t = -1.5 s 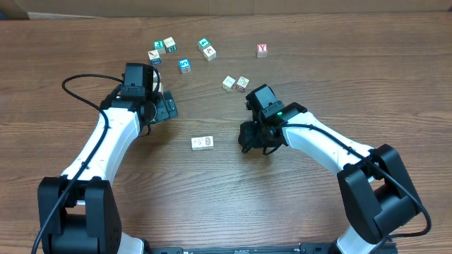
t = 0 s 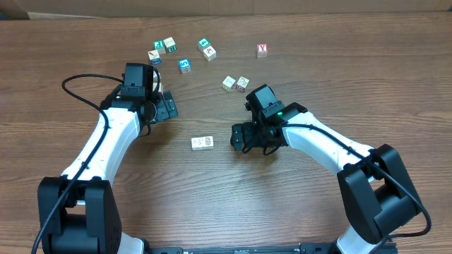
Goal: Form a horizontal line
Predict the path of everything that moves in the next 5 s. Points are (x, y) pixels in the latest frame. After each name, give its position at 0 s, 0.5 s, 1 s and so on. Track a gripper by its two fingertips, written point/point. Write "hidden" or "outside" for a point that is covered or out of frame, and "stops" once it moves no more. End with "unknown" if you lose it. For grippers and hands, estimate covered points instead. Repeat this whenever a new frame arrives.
robot's right gripper: (234, 143)/(264, 139) (238, 142)/(260, 140) (241, 143)/(263, 141) (254, 122)/(263, 122) (266, 125)/(266, 125) (269, 126)/(269, 126) (273, 135)/(273, 135) (272, 136)/(272, 136) (268, 138)/(268, 138) (264, 133)/(264, 133) (259, 134)/(259, 134)

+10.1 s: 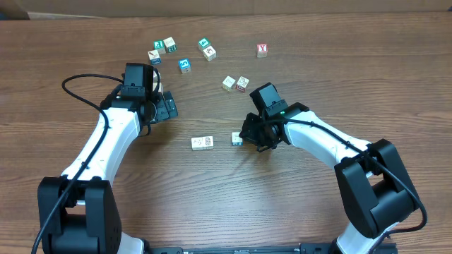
white letter block with blue side: (237, 139) (237, 139) (237, 138) (236, 138) (234, 138) (229, 138) stops
robot's right gripper: (246, 137)/(247, 137) (246, 136)/(246, 136) (246, 136)/(247, 136) (246, 137)/(246, 138) (243, 138)/(243, 138) (238, 140)/(238, 140) (238, 138)/(238, 138) (238, 133)/(238, 133) (237, 133)/(237, 133) (234, 136)/(234, 136) (234, 136)/(234, 136)

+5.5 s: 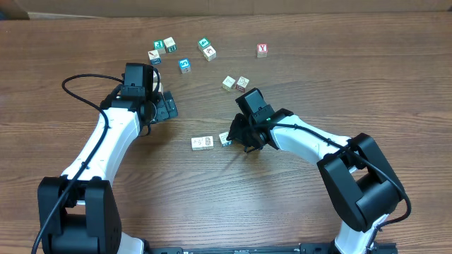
robot's right gripper: (235, 136)/(235, 136) (235, 136)/(235, 136) (232, 138)/(232, 138) (231, 139)/(231, 139) (230, 140)/(231, 140) (229, 140)/(230, 140) (229, 140)/(229, 140) (228, 140)/(228, 140) (228, 141)/(228, 141) (228, 141)/(229, 142) (233, 146)/(233, 146)

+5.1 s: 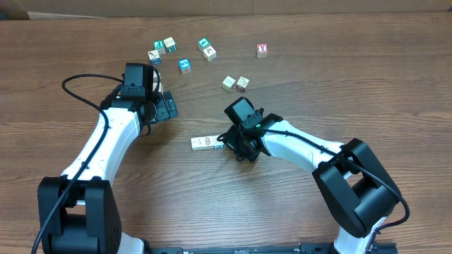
robot's right gripper: (234, 148)/(234, 148) (230, 160)/(230, 160) (227, 162)/(227, 162) (227, 162)/(227, 162) (226, 162)/(226, 162) (226, 161)/(226, 161) (225, 156)/(225, 156) (222, 155)/(222, 155) (221, 153)/(221, 153) (224, 159)/(224, 159) (236, 148)/(236, 148)

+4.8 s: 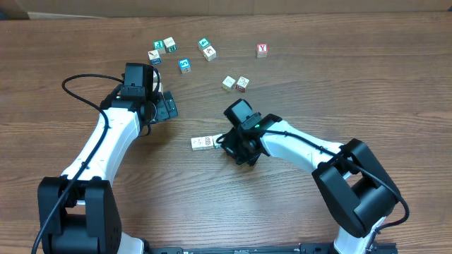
robot's right gripper: (232, 153)/(232, 153) (236, 139)/(236, 139) (233, 141)/(233, 141) (229, 144)/(229, 144) (229, 145)/(229, 145) (229, 145)/(229, 145) (228, 146)/(228, 146) (233, 147)/(233, 147) stops

